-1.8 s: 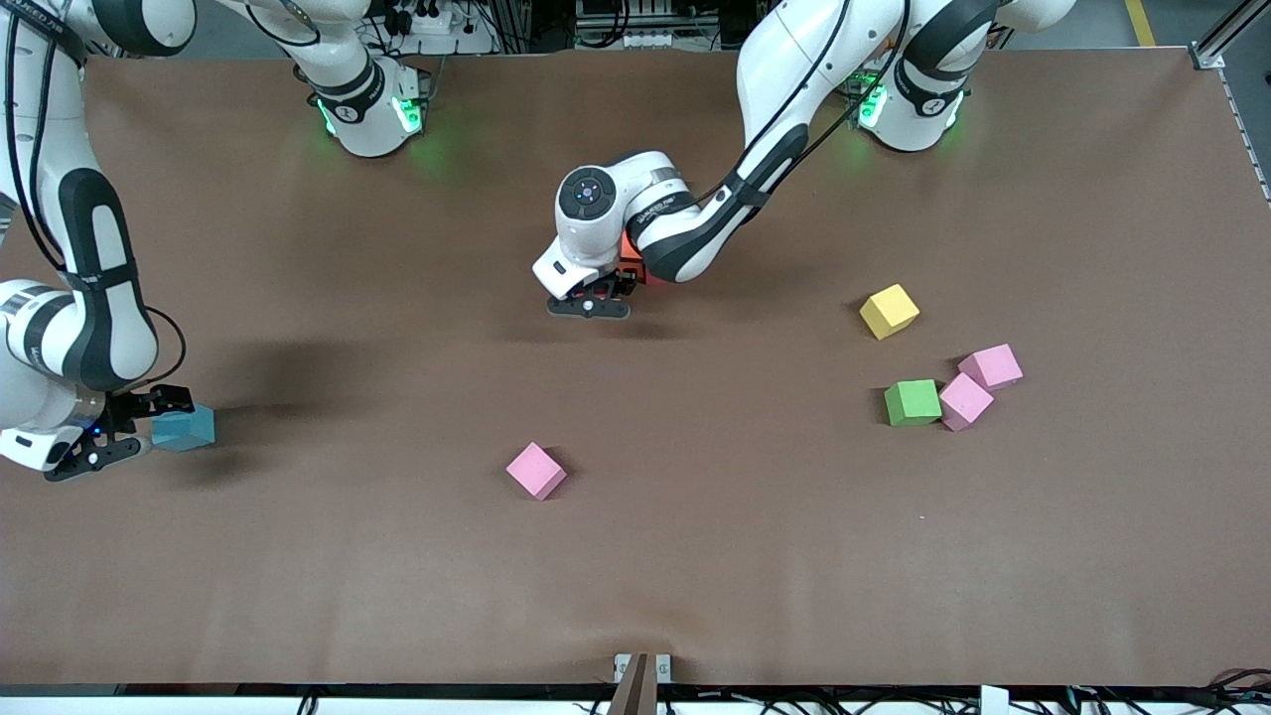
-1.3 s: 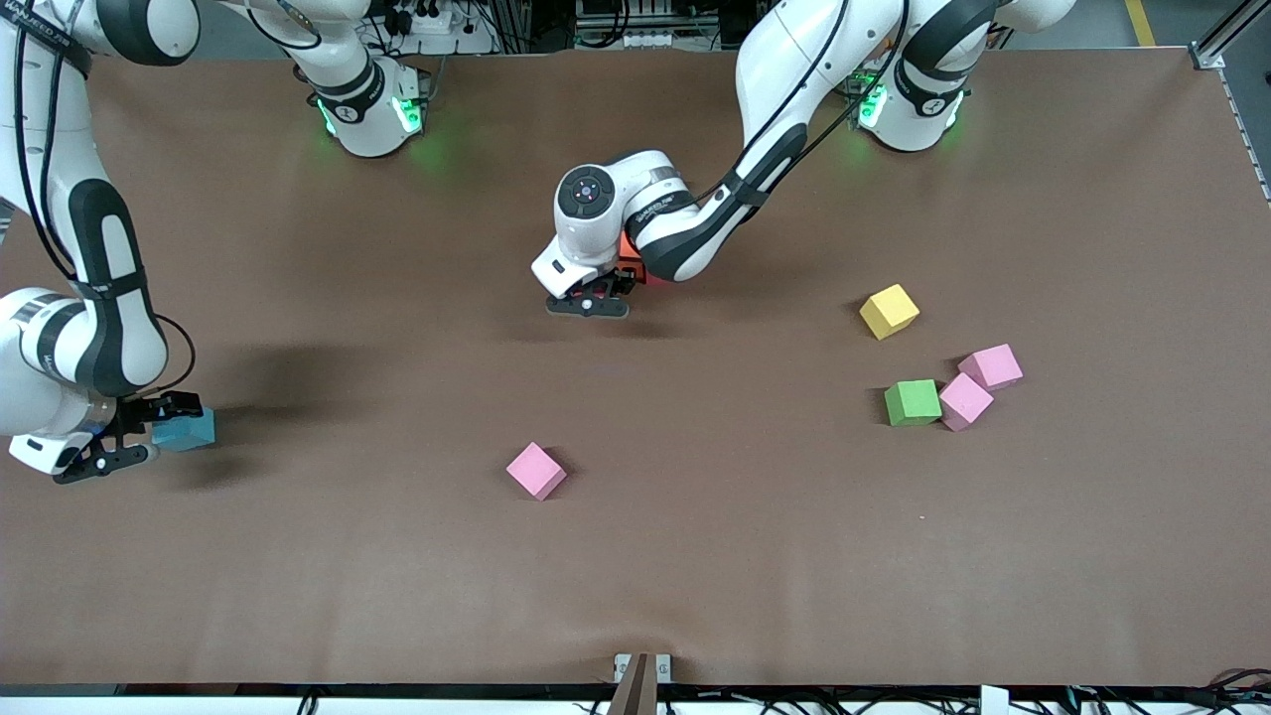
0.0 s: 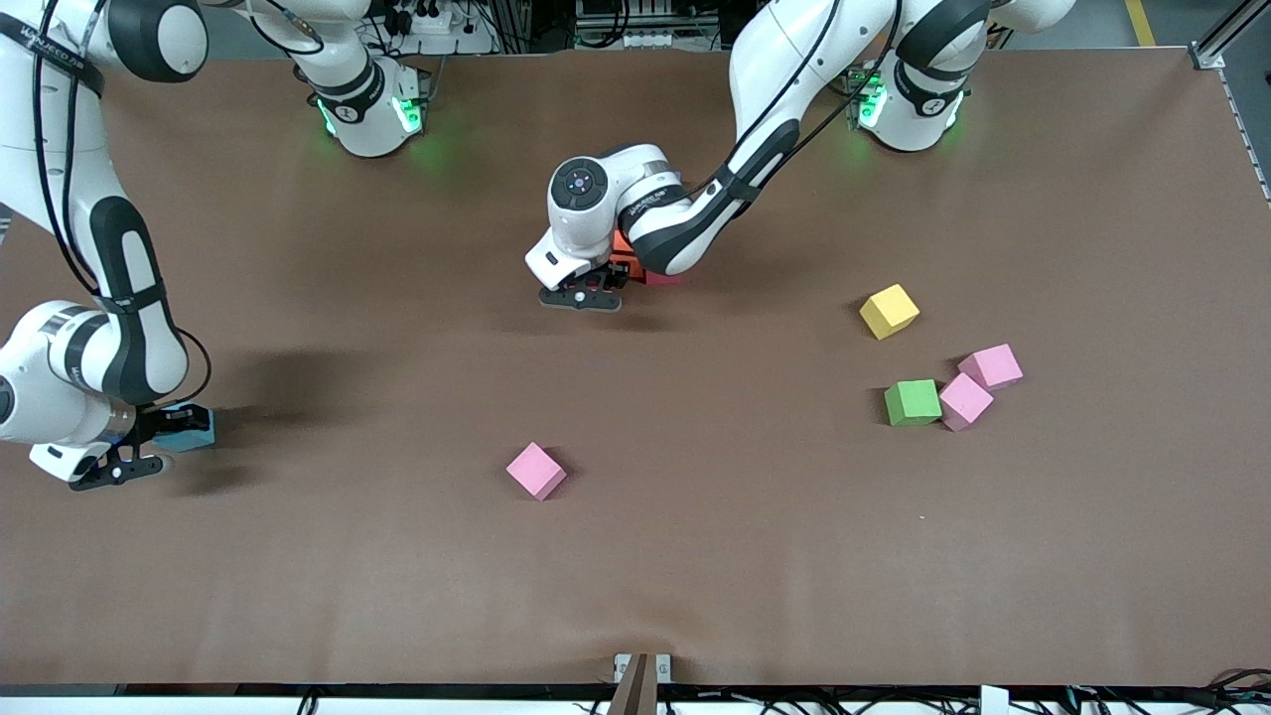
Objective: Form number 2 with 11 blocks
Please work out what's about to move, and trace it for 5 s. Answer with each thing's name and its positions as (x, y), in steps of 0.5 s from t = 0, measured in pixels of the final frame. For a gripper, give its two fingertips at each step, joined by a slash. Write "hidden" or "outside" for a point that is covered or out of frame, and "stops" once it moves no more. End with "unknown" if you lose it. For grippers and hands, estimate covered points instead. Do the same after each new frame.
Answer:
light blue block: (183, 427) (176, 439) (169, 452) (192, 443) (275, 415) (397, 384) (515, 358) (563, 351) (578, 347) (582, 344) (587, 335)
robot's left gripper: (571, 286)/(602, 289) (567, 284)/(612, 288) (565, 286)/(614, 289) (557, 288)/(611, 291) (641, 327)/(702, 317) (817, 371)/(879, 352) (910, 368)/(965, 339) (935, 360)/(981, 327) (919, 339)/(964, 309) (910, 333)/(955, 308) (888, 323)/(932, 299)
robot's right gripper: (167, 433)/(202, 425) (163, 451)/(199, 441) (140, 467)/(182, 453) (174, 447)/(217, 445) (252, 419)/(294, 416) (387, 385)/(426, 382) (507, 353)/(543, 355) (549, 343)/(583, 345) (562, 338)/(595, 338) (566, 333)/(598, 334) (571, 328)/(603, 328)

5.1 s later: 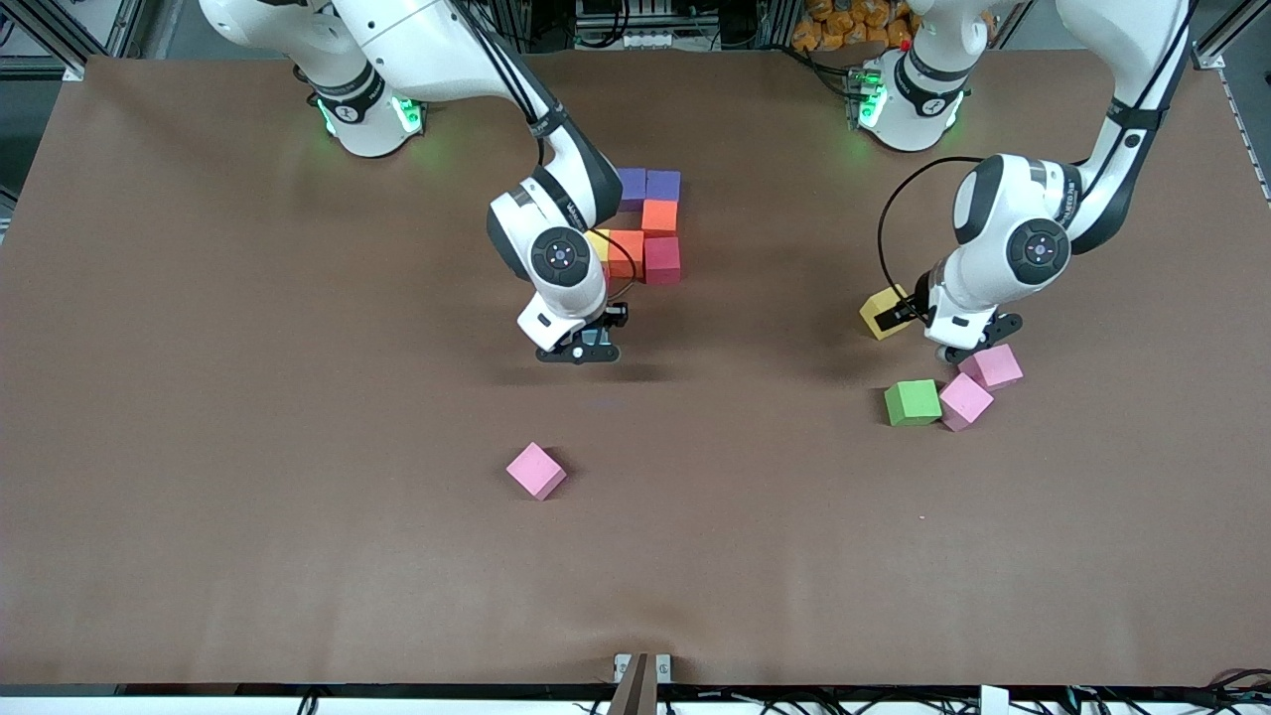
yellow block: (890, 310) (890, 310) (890, 310) (890, 310) (890, 329) (859, 348) (797, 348) (737, 340) (695, 329) (676, 325) (664, 329)
robot's left gripper: (885, 322)/(929, 298) (876, 321)/(919, 297) (873, 321)/(916, 298) (877, 318)/(907, 302) (882, 332)/(906, 319) (851, 350)/(877, 340) (796, 354)/(819, 338) (726, 351)/(742, 328) (689, 338)/(698, 313) (672, 336)/(674, 310) (663, 342)/(662, 316)
robot's right gripper: (572, 326)/(604, 326) (571, 320)/(603, 319) (575, 316)/(607, 315) (574, 316)/(608, 315) (565, 315)/(614, 314) (562, 317)/(613, 317) (539, 321)/(593, 323) (461, 356)/(516, 360) (384, 399)/(441, 396) (368, 444)/(428, 435) (401, 480)/(460, 462)

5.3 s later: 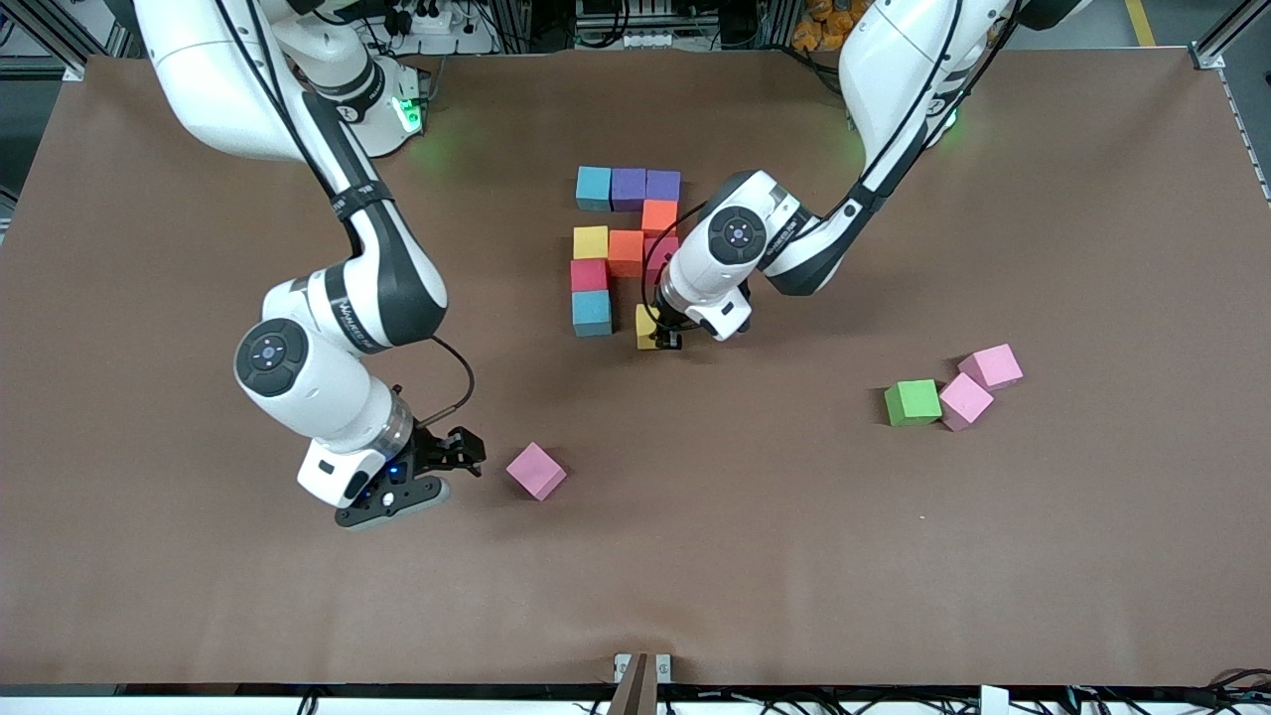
yellow block: (655, 326) (649, 324) (643, 322) (638, 320) (634, 319) stops
robot's left gripper: (655, 337)/(654, 311) (647, 335)/(646, 309) (640, 332)/(640, 307) (637, 332)/(636, 307) (632, 330)/(632, 305) (629, 326)/(629, 301) (628, 327)/(629, 302) (628, 330)/(629, 296) (621, 330)/(623, 283) (627, 329)/(633, 280) (666, 343)/(682, 293)
robot's right gripper: (415, 493)/(475, 473) (436, 498)/(493, 469) (444, 498)/(498, 465) (444, 500)/(498, 467) (435, 495)/(489, 462) (415, 485)/(471, 453) (401, 477)/(458, 445) (371, 456)/(429, 426) (288, 412)/(352, 386) (195, 373)/(267, 352) (73, 309)/(152, 305)

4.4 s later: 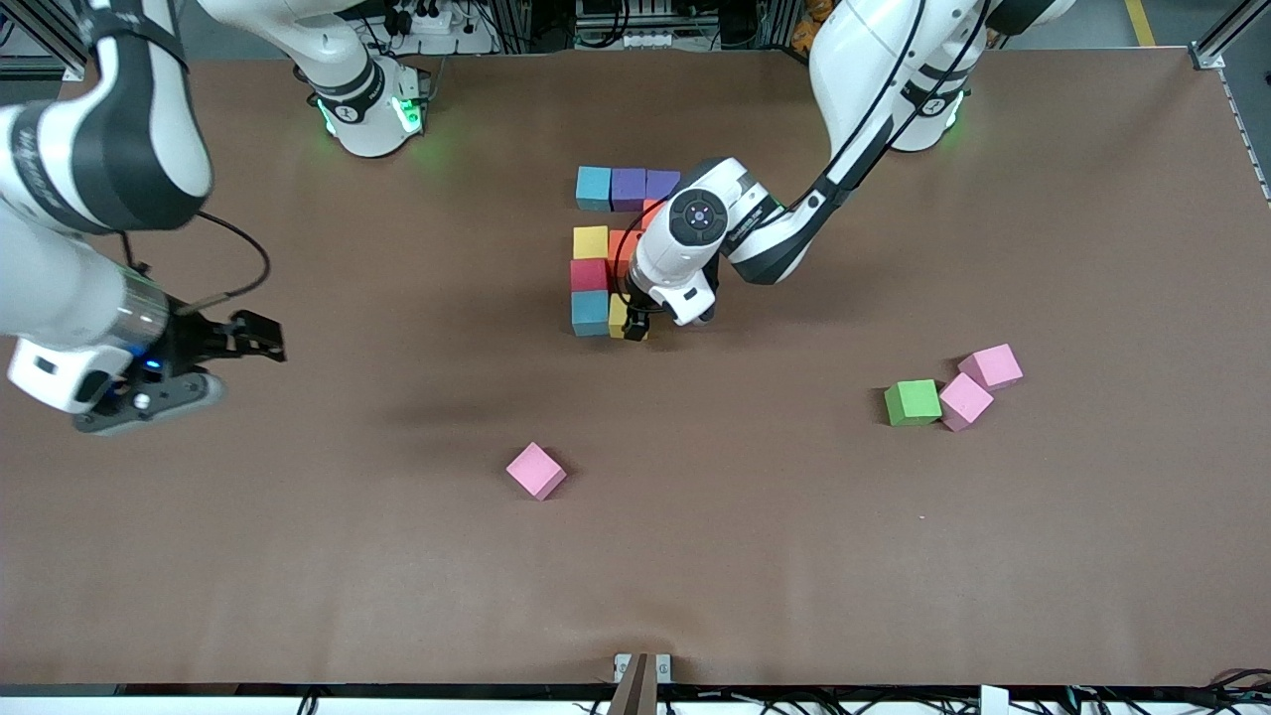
robot's left gripper: (626, 329)/(631, 281) (658, 340)/(672, 289) (757, 380)/(789, 335) (867, 401)/(916, 375) (904, 420)/(960, 411) (904, 437)/(961, 439) (897, 439)/(952, 443) (901, 436)/(955, 439) (894, 429)/(948, 432) (891, 422)/(943, 426) (889, 415)/(941, 419)
robot's right gripper: (209, 377)/(279, 355) (88, 319)/(167, 312) outside/(75, 275) outside/(58, 266) (17, 250)/(97, 263) (15, 245)/(97, 260) (5, 242)/(89, 257) stops

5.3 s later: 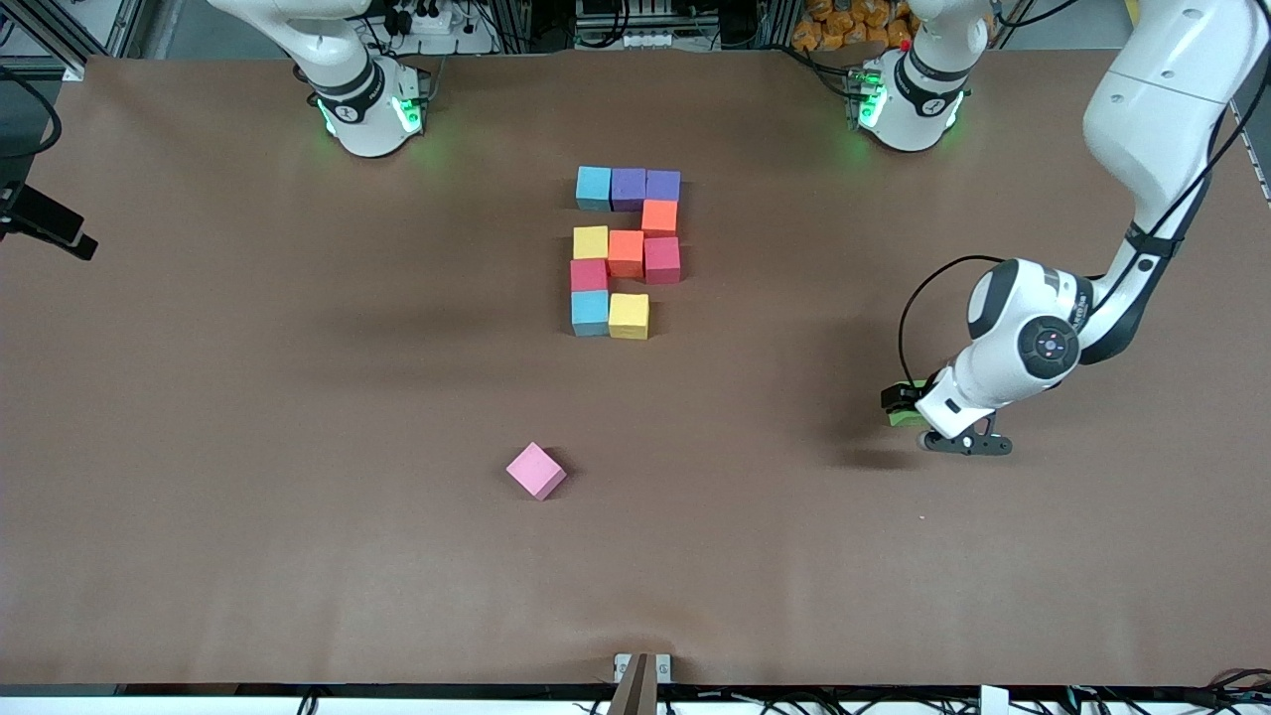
green block: (912, 401) (910, 400) (908, 399) (908, 399) (908, 399) (897, 400) (881, 401) (840, 392) (798, 375) (766, 357) (739, 339)
robot's left gripper: (891, 410)/(942, 413) (891, 404)/(938, 407) (892, 394)/(932, 398) (895, 394)/(932, 397) (894, 395)/(931, 398) (891, 398)/(923, 401) (878, 396)/(909, 398) (828, 386)/(860, 386) (786, 370)/(815, 365) (759, 356)/(786, 345) (730, 345)/(750, 325)

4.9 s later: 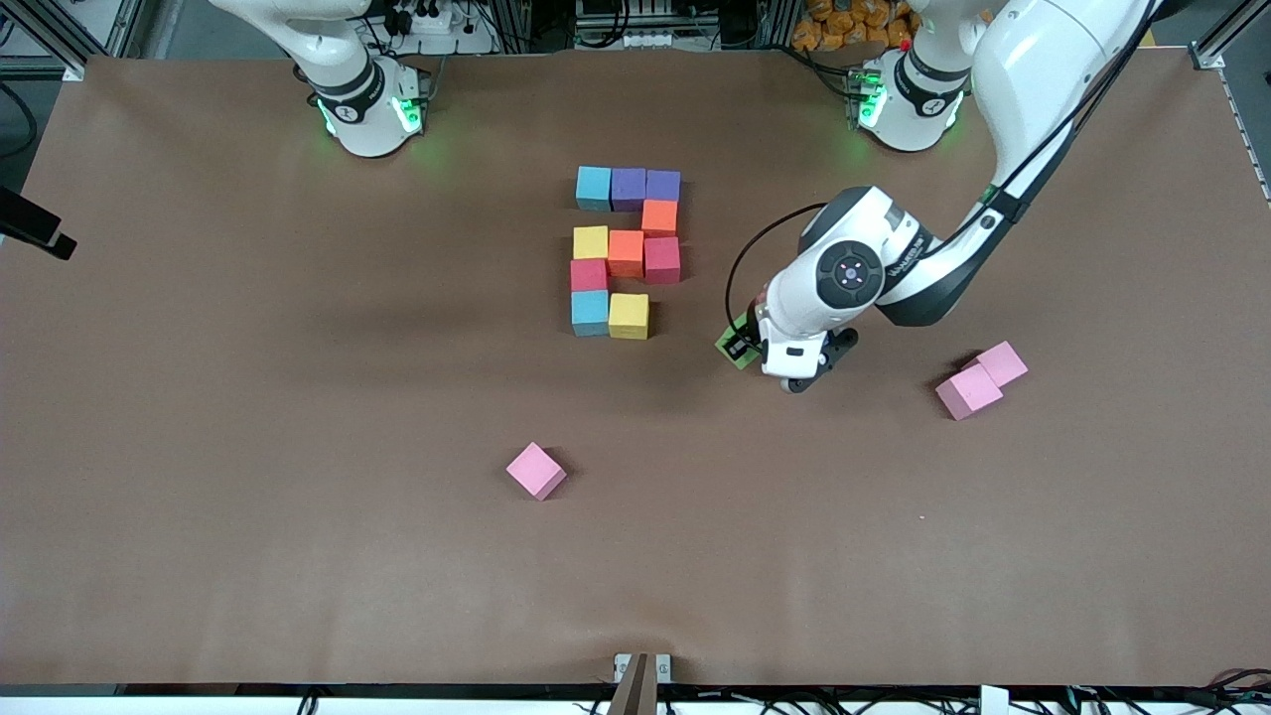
green block: (743, 342) (722, 329) (704, 320) (694, 320) (688, 320) (684, 322) (679, 322) (673, 320) stops
robot's left gripper: (734, 346)/(756, 327) (713, 340)/(726, 315) (698, 328)/(705, 301) (690, 331)/(694, 303) (684, 330)/(684, 303) (679, 329)/(679, 303) (675, 330)/(675, 304) (669, 328)/(669, 302) stops

